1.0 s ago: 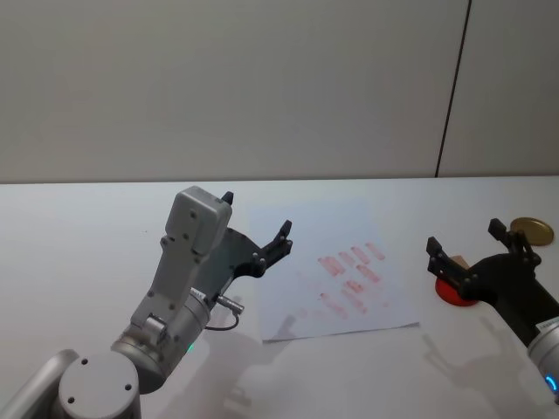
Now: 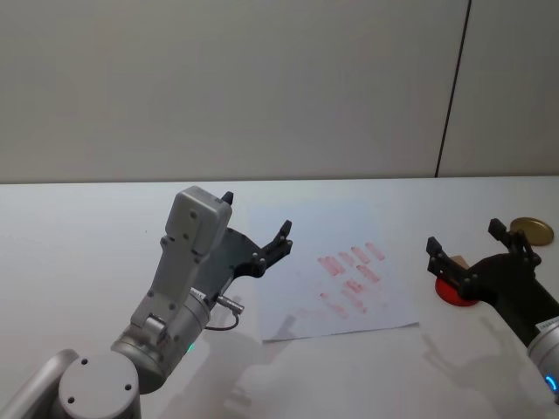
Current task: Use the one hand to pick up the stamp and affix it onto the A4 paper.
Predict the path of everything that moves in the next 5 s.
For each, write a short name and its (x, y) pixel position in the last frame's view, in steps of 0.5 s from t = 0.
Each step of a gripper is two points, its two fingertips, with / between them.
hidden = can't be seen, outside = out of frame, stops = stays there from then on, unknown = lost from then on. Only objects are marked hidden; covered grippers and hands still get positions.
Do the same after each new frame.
wooden stamp: (458, 274) (458, 274) (458, 274) (458, 274) (458, 274) (460, 275) (462, 276) (466, 280) (464, 282) (451, 257) (424, 230)
round red ink pad: (458, 288) (458, 288) (458, 288) (458, 288) (458, 288) (459, 288) (461, 289) (464, 290) (463, 291) (451, 282) (448, 282)
robot's right gripper: (422, 254)/(478, 235) (422, 254)/(479, 239) (439, 260)/(496, 251) (442, 266)/(496, 259) (423, 273)/(472, 265) (429, 276)/(457, 271) (447, 277)/(458, 276) (454, 284)/(465, 283) (452, 290)/(463, 289) (439, 269)/(450, 267) (414, 214)/(425, 211)

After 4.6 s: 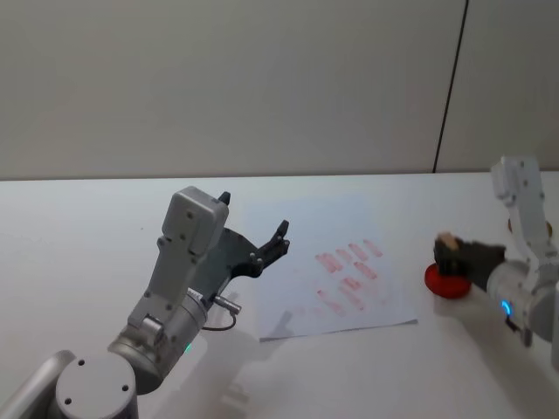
wooden stamp: (447, 251) (418, 225) (391, 219) (367, 241) (343, 263) (332, 274) (328, 275) (328, 277) (333, 251) (366, 214) (410, 212)
robot's right gripper: (436, 259)/(448, 257) (406, 210)/(418, 206) (375, 232)/(386, 228) (343, 267)/(353, 262) (327, 277)/(336, 271) (322, 283)/(331, 277) (320, 287)/(329, 281) (321, 289)/(330, 284) (323, 264)/(333, 259) (347, 213)/(357, 207) (406, 216)/(417, 211)

